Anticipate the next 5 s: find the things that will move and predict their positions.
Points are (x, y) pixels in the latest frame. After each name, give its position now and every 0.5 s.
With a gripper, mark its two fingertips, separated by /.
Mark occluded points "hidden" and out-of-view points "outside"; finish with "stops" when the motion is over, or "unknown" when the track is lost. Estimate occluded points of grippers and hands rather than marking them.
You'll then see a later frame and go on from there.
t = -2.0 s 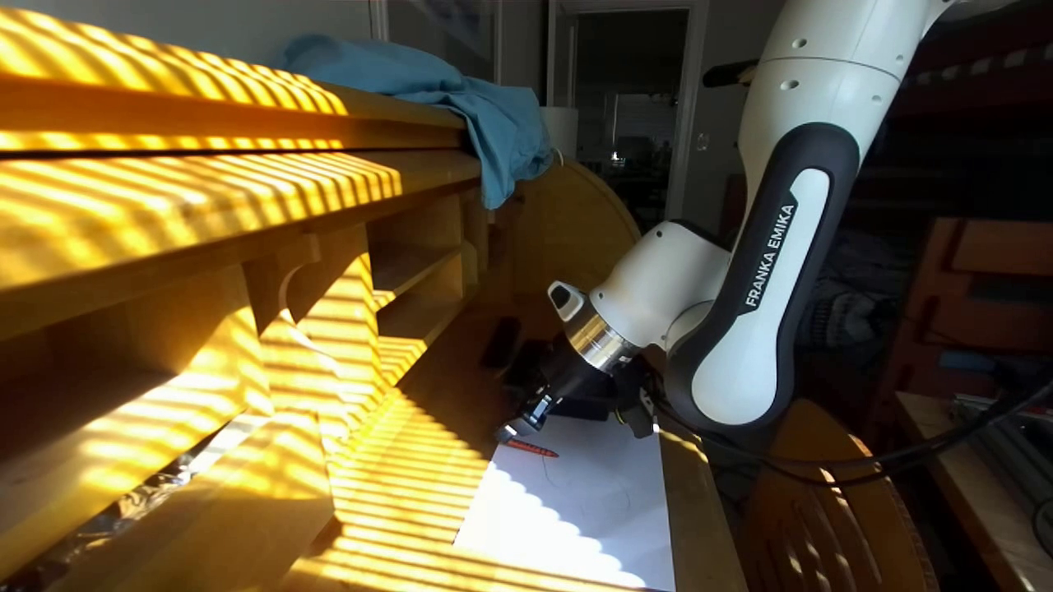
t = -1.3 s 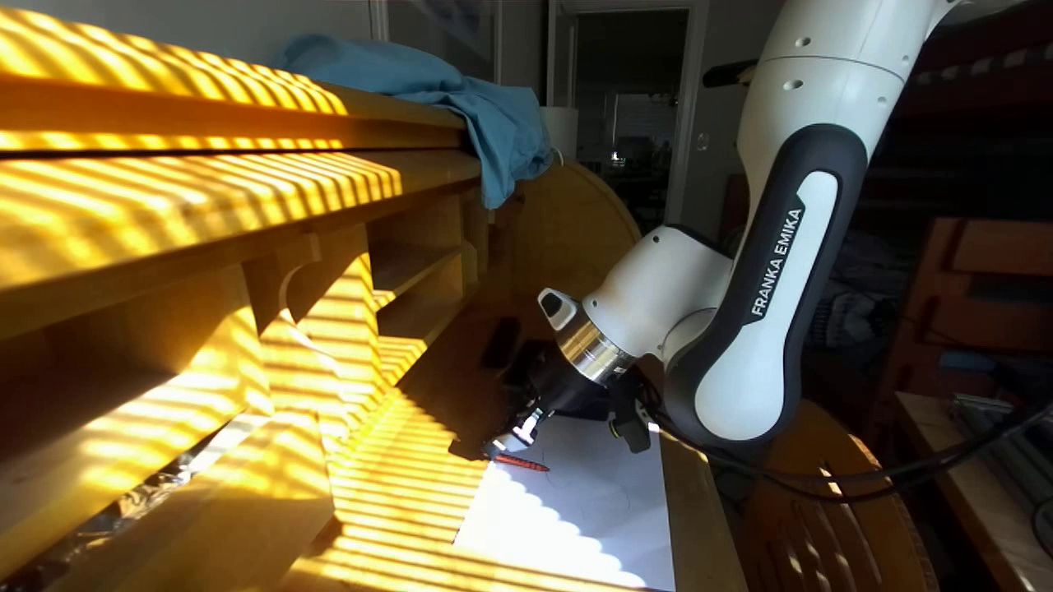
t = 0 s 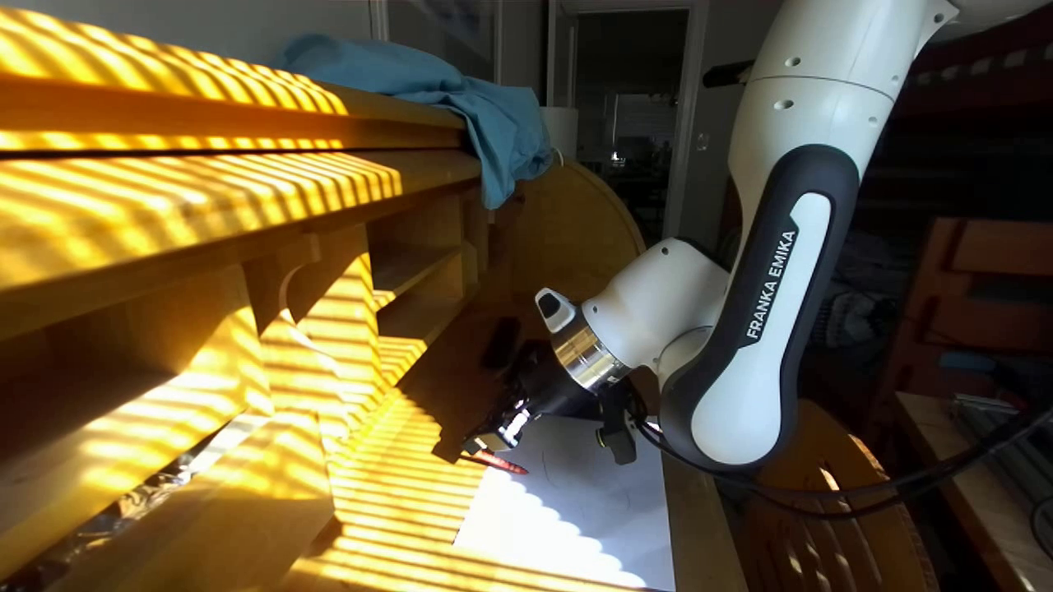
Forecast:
red crayon: (495, 462) (497, 464) (500, 467) (508, 461) (510, 460) (502, 471) (506, 473) (524, 482) stops
gripper: (470, 447)/(468, 451) (470, 449)/(469, 452) (472, 454)/(471, 458) (480, 452)/(478, 456) (482, 450)/(480, 454) (474, 460)/(473, 464) (478, 463)/(477, 467) (496, 473)/(494, 482) (523, 450)/(519, 485) (532, 429)/(531, 472) (534, 422)/(535, 462)

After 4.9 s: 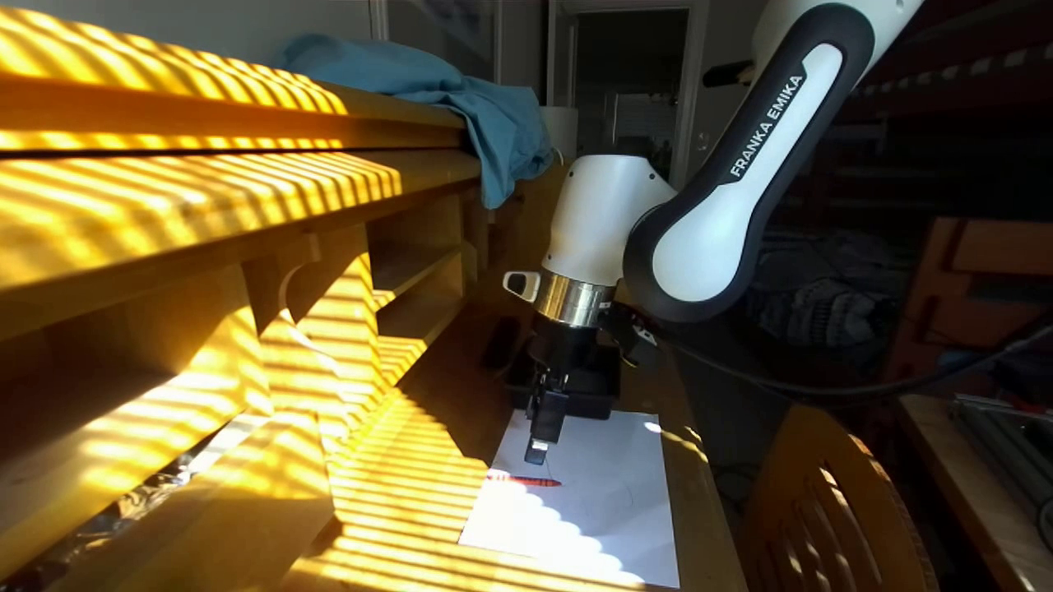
red crayon: (523, 480) (523, 480) (523, 480) (523, 480) (523, 480) (523, 480) (523, 480) (523, 480) (512, 488) (498, 497) (484, 507)
gripper: (534, 421)/(534, 461) (547, 433)/(543, 470) (536, 426)/(529, 459) (519, 437)/(510, 473) (518, 449)/(510, 486) (514, 461)/(507, 488) (506, 454)/(496, 489) (499, 472)/(495, 486) (498, 478)/(497, 482) (466, 483)/(465, 487) (459, 489)/(457, 494)

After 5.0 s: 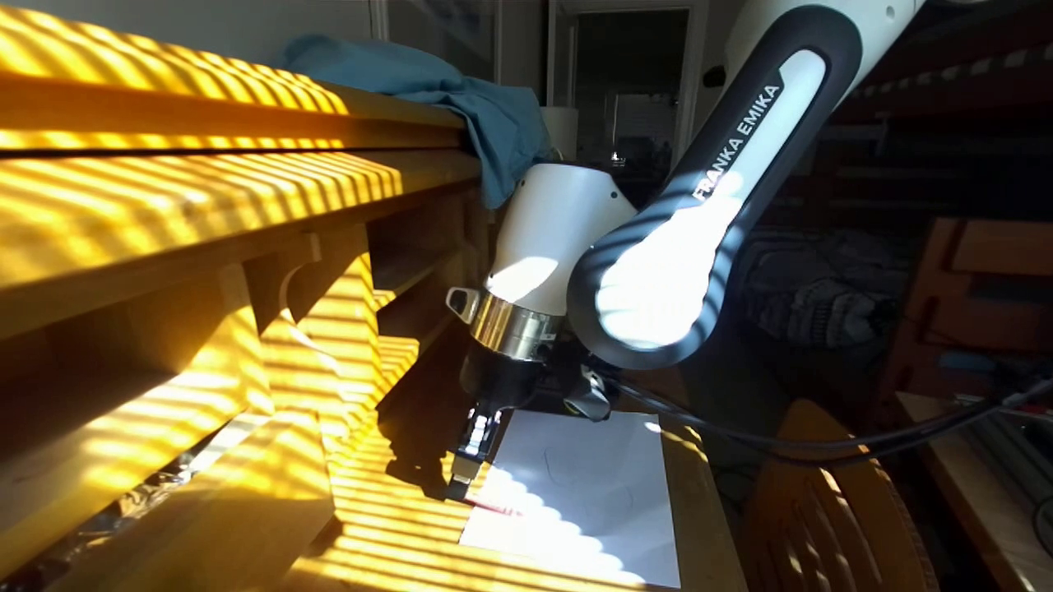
red crayon: (484, 507) (492, 501) (499, 496) (507, 490) (517, 470) (518, 463) (512, 464) (502, 462) (506, 461) (510, 466) (504, 471)
gripper: (459, 489)/(457, 494) (470, 471)/(468, 476) (479, 471)/(478, 476) (483, 472)/(481, 477) (492, 457)/(490, 462) (493, 444)/(491, 449) (487, 454)/(485, 458) (473, 447)/(471, 451) (483, 447)/(481, 452) (485, 456)/(483, 460) (478, 462)/(476, 467)

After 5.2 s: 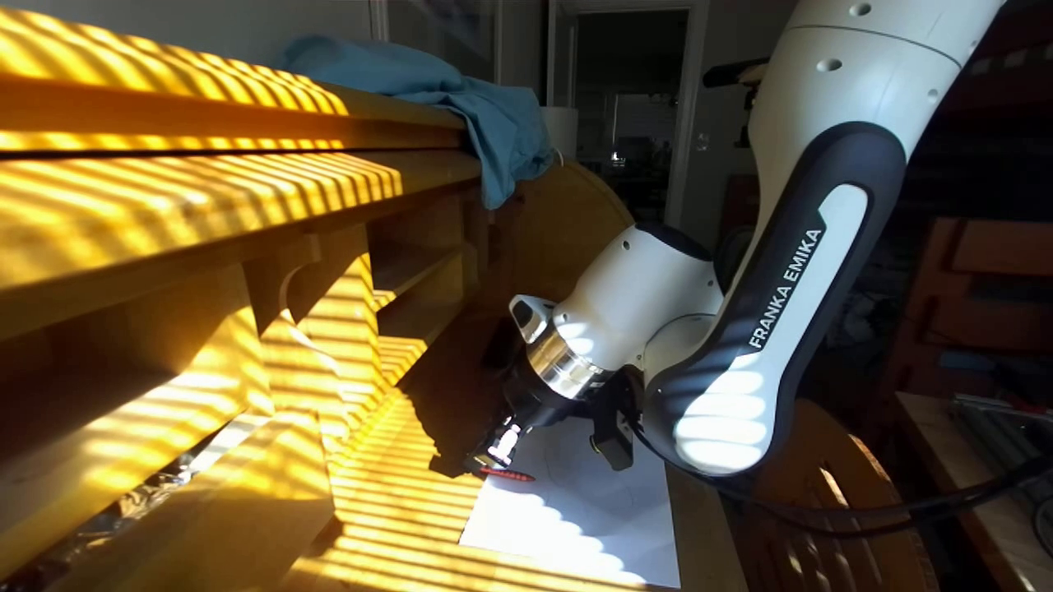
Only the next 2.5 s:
gripper: (474, 461)/(472, 466) (468, 453)/(466, 458) (473, 456)/(467, 468) (485, 448)/(467, 486) (524, 424)/(504, 464) (568, 405)/(553, 441)

